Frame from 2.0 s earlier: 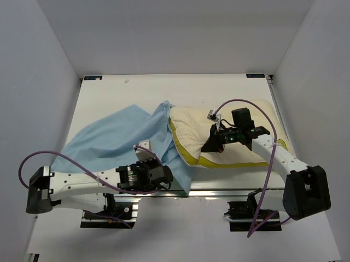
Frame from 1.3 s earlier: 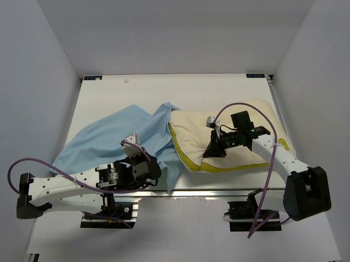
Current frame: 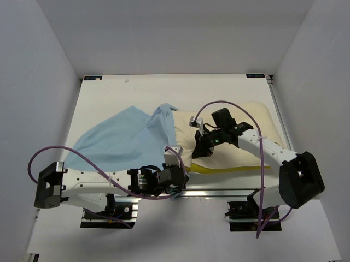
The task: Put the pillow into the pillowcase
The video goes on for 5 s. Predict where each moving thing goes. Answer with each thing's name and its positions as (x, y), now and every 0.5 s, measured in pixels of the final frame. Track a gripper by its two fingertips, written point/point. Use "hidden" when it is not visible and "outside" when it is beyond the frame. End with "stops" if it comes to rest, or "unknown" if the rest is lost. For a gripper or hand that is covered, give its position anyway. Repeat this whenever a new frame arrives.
cream pillow with yellow edge: (225, 139) (210, 141) (207, 141) stops
light blue pillowcase: (125, 148) (117, 151) (114, 153) stops
robot's left gripper: (189, 178)/(189, 178) (179, 170)/(179, 170) (161, 171)/(171, 169) (140, 153)/(154, 149) (148, 138)/(159, 136) (153, 136)/(155, 136) (155, 139)/(155, 139) (158, 132)/(158, 132) (160, 132)/(160, 132) (164, 128)/(164, 128) (164, 128)/(164, 128)
robot's right gripper: (191, 156)/(191, 156) (175, 157)/(175, 157) (173, 159)/(173, 159) (173, 160)/(173, 160) (174, 160)/(174, 160) (173, 160)/(173, 160) (173, 160)/(173, 160) (173, 161)/(174, 157) (179, 130)/(185, 120) (164, 128)/(172, 122) (164, 127)/(164, 127)

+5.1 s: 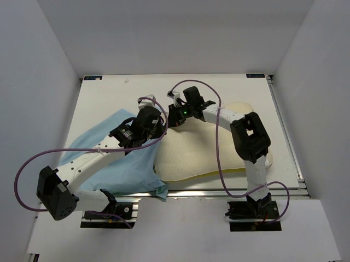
cream pillow with yellow edge: (208, 143) (208, 145) (205, 142) (209, 132) (214, 128) stops
light blue pillowcase: (114, 156) (119, 154) (122, 148) (130, 137) (139, 128) (140, 129) (141, 131) (140, 131) stops
robot's left gripper: (164, 128)/(164, 128) (165, 111)/(165, 111) (173, 116)/(173, 116) (186, 119)/(186, 119) (189, 118)/(189, 118) (191, 129)/(191, 129) (187, 126)/(187, 126) (176, 125)/(186, 123) (160, 150)/(171, 151) (149, 159)/(161, 160) (152, 148)/(153, 148)
robot's right gripper: (164, 127)/(164, 127) (164, 126)/(164, 126) (164, 110)/(164, 110) (173, 95)/(173, 95) (191, 91)/(191, 91) (193, 98)/(200, 100) (199, 155)/(201, 140) (192, 159)/(194, 142) (192, 155)/(195, 139) stops

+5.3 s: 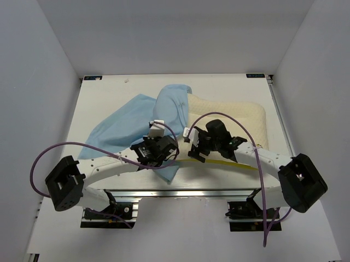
cream pillow with yellow edge: (214, 130) (213, 129) (200, 131) (202, 126) (197, 119) (191, 132) (190, 136) (189, 136) (183, 136) (178, 144) (179, 147)
light blue pillowcase: (138, 132) (137, 132) (131, 135) (137, 130) (151, 123) (147, 135) (145, 138) (144, 138) (143, 139) (140, 149) (140, 151)
robot's left gripper: (152, 146)/(152, 146) (161, 146)/(161, 146) (168, 152)/(168, 152) (182, 143)/(182, 143) (202, 140)/(202, 140) (195, 159)/(195, 159) (183, 171)/(183, 171) (190, 168)/(190, 168) (198, 165)/(198, 165) (200, 170)/(200, 170) (187, 155)/(197, 155)
robot's right gripper: (190, 156)/(194, 140) (187, 145)/(187, 144) (176, 137)/(176, 137) (177, 124)/(177, 124) (174, 117)/(174, 117) (169, 140)/(171, 136) (201, 146)/(204, 133) (209, 167)/(211, 155) (194, 157)/(194, 157) (193, 170)/(194, 163) (203, 141)/(208, 126)

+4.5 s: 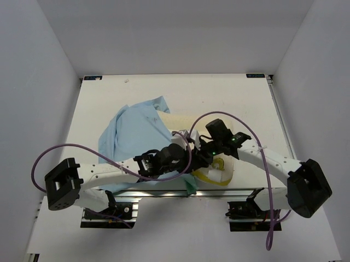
cream pillow with yellow edge: (178, 144) (179, 147) (179, 147) (179, 147) (180, 148) (187, 144) (187, 151) (186, 154) stops
light blue pillowcase: (140, 148) (140, 151) (140, 151) (140, 151) (140, 151) (144, 150) (141, 154) (140, 157) stops
robot's left gripper: (201, 166)/(201, 166) (187, 162)/(196, 162) (171, 126)/(183, 125) (153, 111)/(165, 108) (154, 106)/(164, 103) (156, 86)/(167, 88) (146, 87)/(159, 91) (138, 93)/(153, 100) (141, 98)/(154, 107) (144, 105)/(151, 109) (148, 114)/(148, 114)
robot's right gripper: (192, 166)/(193, 161) (203, 144)/(207, 129) (196, 118)/(204, 107) (191, 124)/(194, 115) (193, 127)/(193, 127) (197, 112)/(197, 112) (200, 123)/(200, 123) (197, 128)/(197, 128) (198, 133)/(198, 133) stops

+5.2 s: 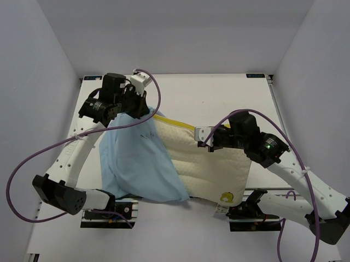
cream pillow with yellow edge: (186, 157) (183, 143) (177, 123) (173, 125) (173, 125) (173, 125) (168, 124) (169, 120) (166, 115) (163, 113) (171, 110)
light blue pillowcase: (139, 158) (137, 148) (135, 137) (141, 141) (142, 141) (142, 140) (136, 136) (141, 120) (141, 116) (141, 114) (154, 105)
robot's left gripper: (149, 111)/(149, 111) (178, 104)/(178, 104) (198, 94)/(198, 94) (207, 103)/(207, 103) (195, 101)/(195, 101) (190, 100)/(190, 100) (200, 84)/(200, 84) (210, 77)/(210, 77) (214, 89)/(214, 89) (229, 88)/(229, 88) (241, 88)/(241, 88)
robot's right gripper: (198, 136)/(198, 136) (188, 126)/(188, 126) (191, 87)/(191, 87) (188, 111)/(190, 106) (218, 102)/(229, 84) (219, 102)/(225, 91) (204, 111)/(204, 111) (200, 111)/(200, 111) (204, 102)/(204, 102) (194, 109)/(194, 108) (212, 100)/(212, 100)

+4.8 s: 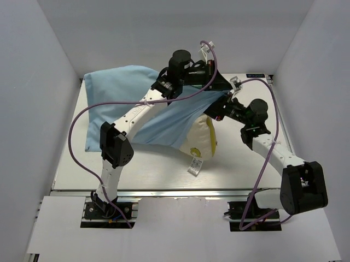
cream pillow with yellow edge: (164, 113) (178, 107) (182, 112) (182, 113) (182, 113) (182, 113) (181, 112) (175, 107) (166, 109) (162, 115) (154, 126)
light blue pillowcase: (145, 108) (164, 102) (165, 106) (165, 106) (165, 106) (165, 106) (164, 105) (162, 103) (155, 112) (153, 120) (148, 128)
robot's left gripper: (233, 87)/(233, 87) (230, 100)/(230, 100) (214, 85)/(223, 87) (167, 124)/(179, 128) (155, 157)/(168, 159) (164, 150)/(175, 151) (170, 144)/(170, 144) (182, 124)/(182, 124) (203, 105)/(203, 105) (225, 113)/(225, 113) (204, 140)/(212, 143)
robot's right gripper: (198, 106)/(198, 106) (217, 103)/(219, 102) (222, 114)/(230, 114) (229, 126)/(238, 121) (209, 148)/(217, 146) (205, 145)/(212, 147) (203, 146)/(207, 147) (207, 120)/(208, 121) (187, 107)/(188, 108) (192, 103)/(193, 104) (194, 127)/(195, 128)

